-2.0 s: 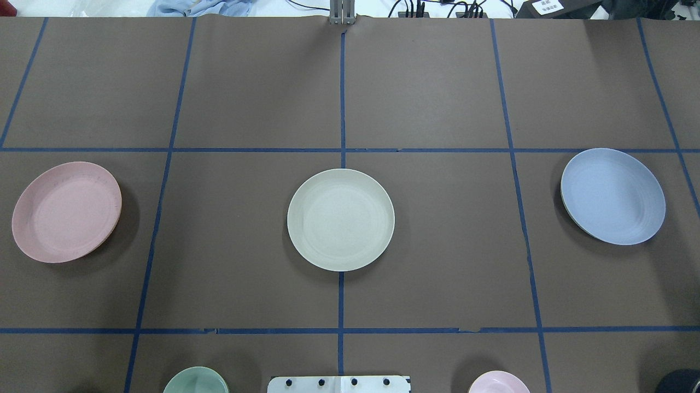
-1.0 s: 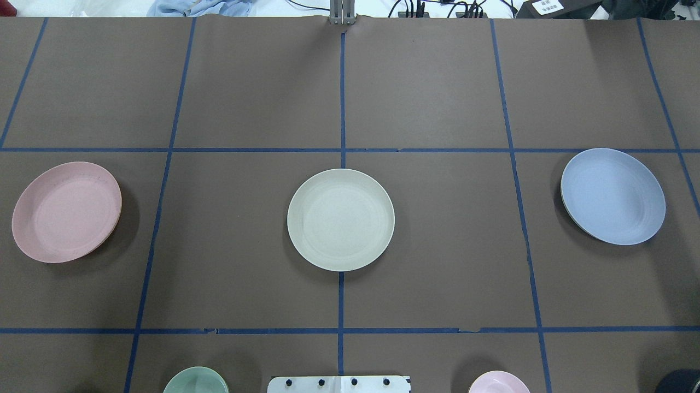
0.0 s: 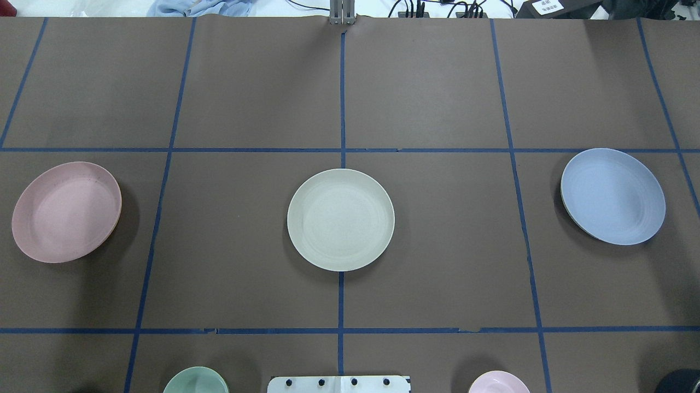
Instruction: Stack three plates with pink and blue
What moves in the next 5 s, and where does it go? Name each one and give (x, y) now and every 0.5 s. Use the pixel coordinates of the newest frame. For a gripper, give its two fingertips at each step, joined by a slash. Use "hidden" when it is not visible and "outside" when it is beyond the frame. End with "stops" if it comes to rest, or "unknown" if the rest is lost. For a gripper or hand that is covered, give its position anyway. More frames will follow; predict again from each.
pink plate: (67, 212) (67, 212) (67, 212) (67, 212) (67, 212) (77, 208) (114, 178) (189, 163) (285, 185) (340, 206) (345, 211)
robot's left gripper: outside outside/(28, 192) (1, 199)/(32, 201) (6, 204)/(33, 206) (14, 206)/(32, 207) (26, 204)/(27, 204) (54, 186)/(55, 186) (143, 173)/(145, 172) (241, 195)/(242, 195) (283, 216)/(285, 216) (288, 220)/(290, 220)

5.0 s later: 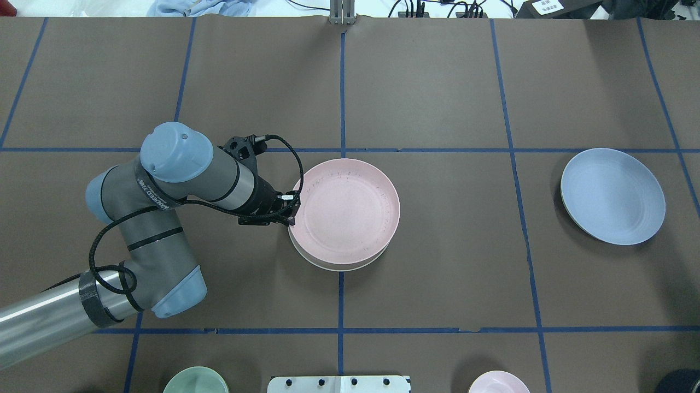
blue plate: (612, 196) (612, 196) (612, 196) (612, 196) (612, 196) (612, 196) (609, 195) (598, 191) (569, 175) (502, 142) (390, 157)
robot's left gripper: (288, 220)/(290, 220) (290, 224)/(291, 223) (285, 225)/(297, 222) (283, 216)/(295, 212) (258, 186)/(269, 182) (232, 175)/(243, 171) (226, 174)/(238, 170) (226, 174)/(238, 170) (225, 174)/(237, 171) (208, 178)/(220, 176) (182, 177)/(194, 176)
robot's right gripper: outside outside outside outside (683, 179)/outside (647, 188)/(680, 187) (639, 191)/(667, 191) (640, 187)/(643, 187) (623, 175)/(625, 175) (549, 145)/(551, 146) (427, 166)/(429, 167)

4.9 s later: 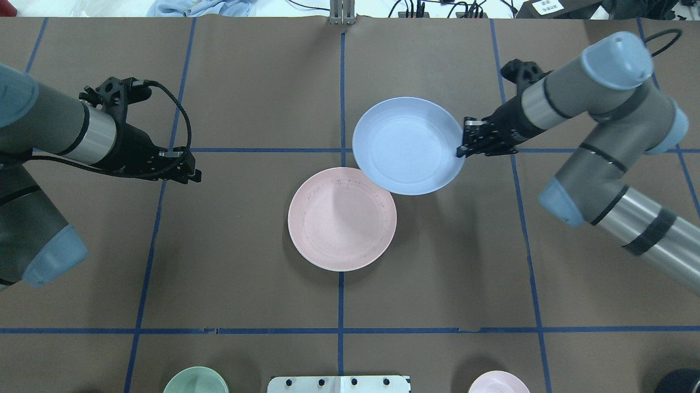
blue plate: (409, 145) (342, 187) (334, 205) (339, 212) (340, 219) stops
robot's left gripper: (188, 178)/(200, 176) (176, 177)/(188, 175) (175, 177)/(189, 175) (175, 177)/(189, 176) (176, 177)/(190, 176) (176, 177)/(190, 176) (171, 173)/(185, 172) (111, 150)/(125, 151) outside/(3, 116) outside outside
robot's right gripper: (459, 155)/(461, 156) (386, 197)/(388, 198) (383, 213)/(384, 214) (391, 220)/(393, 220) (391, 226)/(393, 226) (385, 226)/(395, 229) (389, 202)/(423, 215) (462, 158)/(496, 174) (559, 140)/(594, 148) (674, 136)/outside outside

